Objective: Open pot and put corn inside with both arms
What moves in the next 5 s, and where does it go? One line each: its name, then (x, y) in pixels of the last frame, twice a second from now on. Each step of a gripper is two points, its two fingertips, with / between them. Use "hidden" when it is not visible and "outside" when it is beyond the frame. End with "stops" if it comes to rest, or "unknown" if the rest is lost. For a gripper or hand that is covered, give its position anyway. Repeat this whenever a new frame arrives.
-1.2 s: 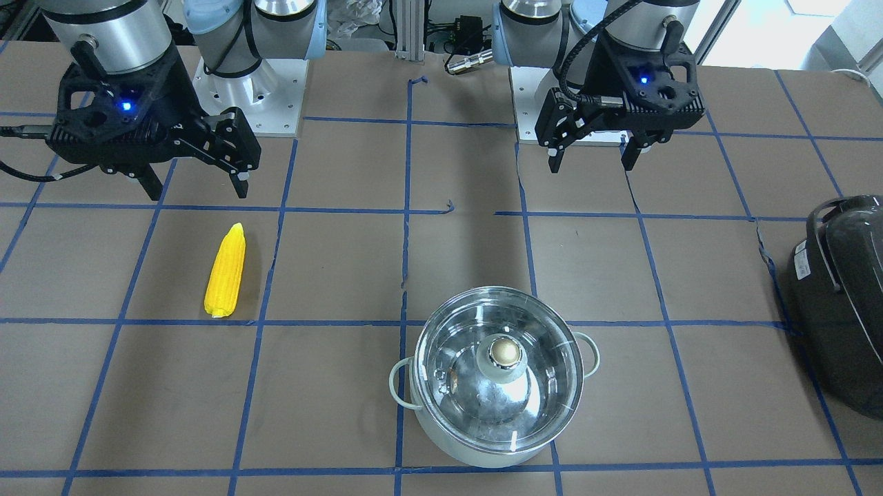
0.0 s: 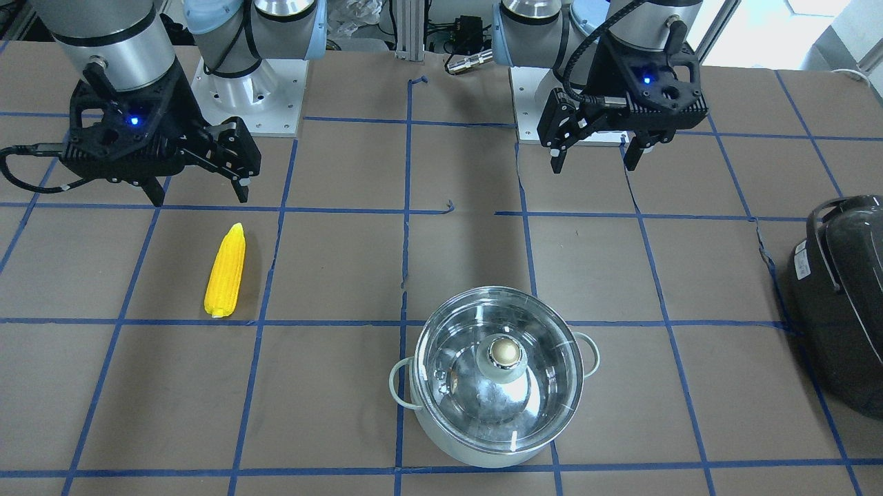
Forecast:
yellow corn cob: (225, 271) (225, 271) (225, 271) (225, 271) (225, 271) (225, 271) (225, 271) (225, 271) (230, 278) (242, 290) (300, 319)
glass pot lid: (498, 368) (498, 368) (498, 368) (498, 368) (498, 368) (498, 368) (505, 372) (512, 377) (591, 372) (679, 364) (665, 344)
robot's left gripper: (624, 168)/(557, 170) (626, 169)/(559, 172) (629, 173)/(563, 177) (624, 247)/(556, 254) (559, 322)/(494, 332) (535, 345)/(473, 353) (528, 351)/(473, 359) (521, 357)/(487, 361) (619, 364)/(582, 366) (706, 357)/(672, 353) (686, 333)/(657, 329)
robot's right gripper: (244, 198)/(166, 202) (242, 202)/(165, 205) (233, 245)/(158, 246) (219, 293)/(158, 289) (232, 293)/(179, 290) (239, 289)/(188, 287) (246, 285)/(196, 283) (245, 285)/(205, 284) (236, 289)/(213, 289) (250, 303)/(228, 304) (284, 325)/(259, 326)

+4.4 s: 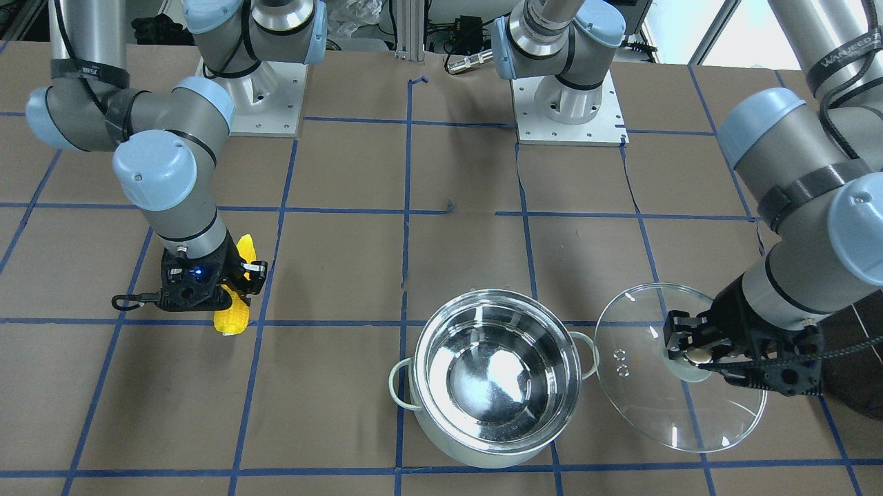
yellow corn cob: (236, 287) (294, 315) (354, 340) (418, 356) (482, 372) (500, 380) stops
glass pot lid: (680, 366) (667, 346) (658, 332) stops
robot's left gripper: (700, 358)/(666, 354) (689, 334)/(660, 330) (673, 322)/(645, 319) (680, 316)/(653, 313) (691, 322)/(652, 317) (702, 297)/(649, 287) (698, 224)/(636, 213) (658, 177)/(591, 174) (594, 167)/(526, 165) (595, 176)/(525, 171) (600, 181)/(530, 176)
robot's right gripper: (246, 301)/(225, 301) (275, 321)/(251, 322) (382, 364)/(355, 364) (476, 371)/(446, 369) (511, 372)/(471, 371) (530, 373)/(465, 371) (464, 342)/(392, 344) (320, 261)/(243, 267) (276, 227)/(196, 234) (238, 214)/(157, 219) (239, 202)/(160, 205)

